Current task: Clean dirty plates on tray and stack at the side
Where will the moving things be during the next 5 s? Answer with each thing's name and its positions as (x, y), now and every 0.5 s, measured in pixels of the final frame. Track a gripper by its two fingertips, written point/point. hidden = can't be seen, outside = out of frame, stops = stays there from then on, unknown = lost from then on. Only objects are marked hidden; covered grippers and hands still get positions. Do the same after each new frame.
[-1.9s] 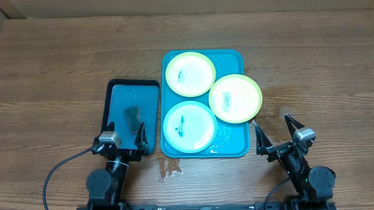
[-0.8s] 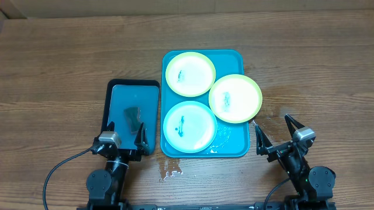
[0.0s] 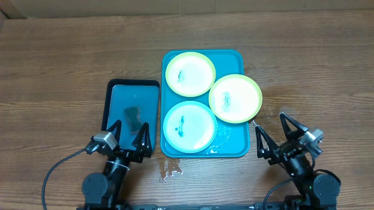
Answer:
dark green sponge: (133, 119) (133, 119) (133, 119) (133, 119) (135, 122) (137, 120) (138, 117) (152, 116) (182, 116) (183, 126) (174, 122)
robot's left gripper: (120, 122)/(145, 123) (113, 113)/(143, 109) (120, 113)/(150, 109) (114, 128)/(142, 119) (129, 128)/(140, 124) (134, 130)/(134, 130) (140, 114)/(140, 114) (147, 111)/(147, 111) (185, 116)/(185, 116) (182, 130)/(182, 130) (173, 128)/(174, 128)
robot's right gripper: (258, 126)/(281, 114) (264, 122)/(292, 117) (238, 117)/(261, 118) (218, 124)/(241, 124) (220, 128)/(239, 128) (222, 132)/(241, 132) (214, 127)/(227, 126) (216, 130)/(218, 129) stops

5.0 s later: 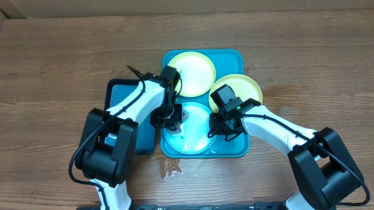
light blue plate: (191, 128) (194, 129) (193, 129) (191, 127) (190, 125) (192, 126) (192, 127) (187, 123) (175, 116) (148, 112) (130, 111)
dark green sponge: (174, 122) (185, 132) (184, 130) (178, 123) (176, 115) (170, 111) (145, 118) (136, 121) (138, 121) hidden hidden
robot's left gripper: (173, 128)/(174, 128) (187, 137)/(187, 137) (195, 146)/(195, 146) (168, 132)/(168, 132) (173, 114)/(173, 114) (175, 119)/(176, 119) (136, 117)/(136, 117) (122, 131)/(145, 122) (95, 105)/(127, 89) (75, 122)/(112, 106) (72, 124)/(110, 107)
robot's right gripper: (218, 129)/(218, 129) (221, 129)/(221, 129) (221, 129)/(221, 129) (218, 129)/(218, 129) (218, 129)/(218, 129) (219, 129)/(219, 129) (218, 129)/(219, 129) (224, 133)/(224, 133) (196, 103)/(196, 103) (166, 99)/(166, 99) (160, 104)/(160, 104)

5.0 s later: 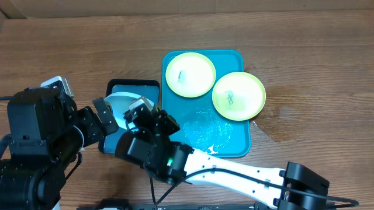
light blue plate: (130, 111) (129, 109) (129, 108) (144, 100) (230, 50) (306, 101) (283, 105) (279, 106) stops
yellow plate: (239, 96) (239, 96) (239, 96) (239, 96) (239, 96) (239, 96) (237, 97) (236, 99) (236, 104) (215, 122) (204, 129)
robot's left gripper: (72, 124)/(110, 107) (72, 125)/(110, 108) (72, 125)/(110, 108) (72, 125)/(110, 108) (72, 125)/(110, 108) (72, 125)/(110, 108) (72, 125)/(110, 108) (72, 125)/(110, 108) (72, 125)/(110, 108) (72, 125)/(110, 108) (88, 123)/(124, 110)
robot's right gripper: (160, 104)/(160, 104) (161, 105)/(161, 105) (162, 105)/(162, 105) (179, 98)/(179, 97) (263, 65)/(263, 65) (325, 121)/(325, 121) (291, 119)/(300, 125) (259, 88)/(274, 92) (261, 109)/(261, 109) (245, 119)/(245, 119) (230, 126)/(235, 125)

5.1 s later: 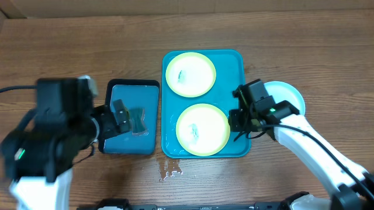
dark green sponge: (138, 121) (138, 121) (137, 123) (136, 127) (134, 125) (139, 114) (175, 109) (211, 129) (211, 133) (210, 136) (206, 133)
robot's left gripper: (95, 126)/(129, 115) (123, 126)/(139, 120) (141, 125)/(141, 125) (135, 113)/(135, 113) (134, 131)/(134, 131) (134, 105)/(134, 105) (180, 102)/(180, 102) (207, 125)/(207, 125) (186, 123)/(186, 123) (223, 131)/(223, 131) (192, 132)/(193, 132)
robot's right gripper: (230, 121)/(235, 120) (234, 117)/(240, 117) (238, 117)/(238, 117) (243, 116)/(244, 116) (234, 119)/(236, 119) (227, 123)/(231, 122) (231, 126)/(231, 126) stops

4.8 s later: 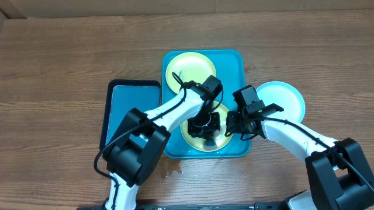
yellow plate: (207, 126) (206, 126) (206, 125) (206, 125) (206, 125) (207, 125) (194, 114) (149, 111) (136, 115) stops
dark green sponge: (209, 138) (201, 125) (194, 121) (188, 123) (168, 116) (140, 129) (135, 133) (135, 134) hidden hidden hidden
robot's left gripper: (211, 139)/(212, 138) (184, 120)/(184, 120) (224, 123)/(224, 123) (182, 121)/(182, 121) (172, 111)/(173, 111) (130, 126)/(132, 126) (110, 115)/(140, 103) (77, 116)/(114, 100) (73, 122)/(111, 107) stops
robot's right gripper: (233, 125)/(233, 125) (233, 125)/(233, 125) (233, 125)/(233, 125) (233, 125)/(233, 125) (233, 126)/(233, 126) (233, 126)/(233, 126) (231, 113)/(231, 113) (172, 97)/(172, 97) (166, 105)/(166, 105) (164, 109)/(164, 109) (165, 109)/(165, 109)

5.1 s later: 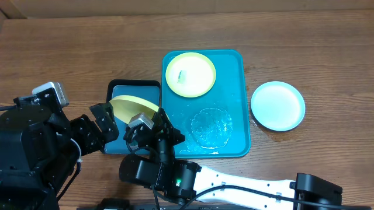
yellow plate: (135, 113) (145, 105) (169, 93) (237, 101) (277, 106) stops
yellow plate: (191, 74) (191, 74) (191, 74) (191, 74) (191, 74) (191, 74) (192, 83) (196, 101) (201, 110) (203, 114) (203, 114)
robot's left gripper: (73, 122)/(111, 107) (73, 122)/(111, 107) (73, 122)/(111, 107) (73, 122)/(111, 107) (73, 122)/(111, 107) (73, 122)/(111, 107) (73, 122)/(111, 107) (73, 122)/(111, 107) (76, 120)/(113, 104) (97, 129)/(130, 117) (125, 141)/(138, 136)
robot's right gripper: (165, 109)/(165, 109) (166, 108)/(166, 108) (200, 76)/(200, 76) (302, 107)/(302, 107) (281, 98)/(293, 106) (211, 65)/(228, 63) (217, 83)/(218, 83) (228, 99)/(228, 99) (230, 114)/(231, 114) (228, 105)/(236, 106) (235, 110)/(245, 111)

